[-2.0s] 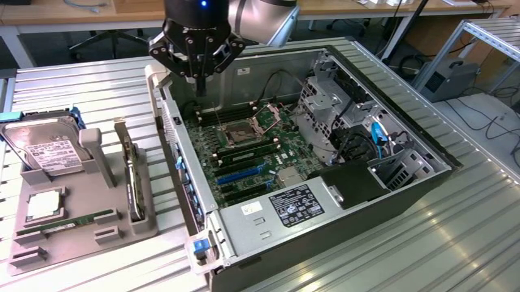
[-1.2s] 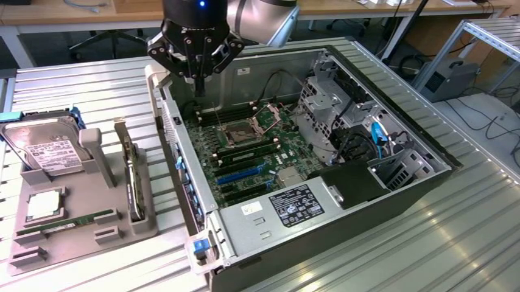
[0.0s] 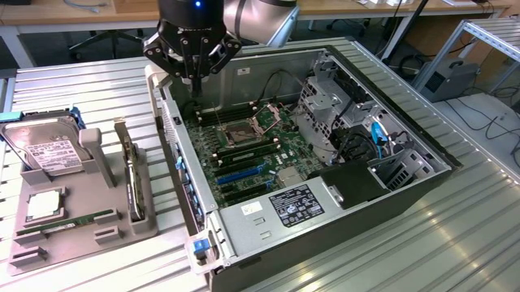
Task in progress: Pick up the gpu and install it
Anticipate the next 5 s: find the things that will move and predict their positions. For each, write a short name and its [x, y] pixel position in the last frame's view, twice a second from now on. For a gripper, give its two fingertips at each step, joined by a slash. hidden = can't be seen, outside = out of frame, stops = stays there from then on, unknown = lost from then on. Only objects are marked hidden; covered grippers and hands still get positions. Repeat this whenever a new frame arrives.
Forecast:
gripper: [196, 93]/[196, 93] [195, 94]/[194, 94] [193, 94]/[193, 94] [192, 94]/[192, 94] [191, 94]/[191, 94] [190, 95]/[190, 95] [190, 95]/[189, 95] [189, 95]/[188, 95] [188, 95]/[188, 95] stops

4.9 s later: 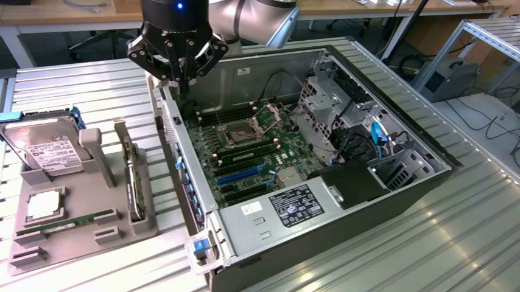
gripper: [185, 96]/[184, 96] [182, 96]/[182, 97] [179, 97]/[179, 97] [177, 97]/[177, 97] [175, 98]/[174, 98] [172, 98]/[172, 98] [170, 98]/[170, 99] [168, 99]/[168, 99] [166, 99]/[165, 99] [164, 100]/[163, 100] [161, 100]/[161, 100]

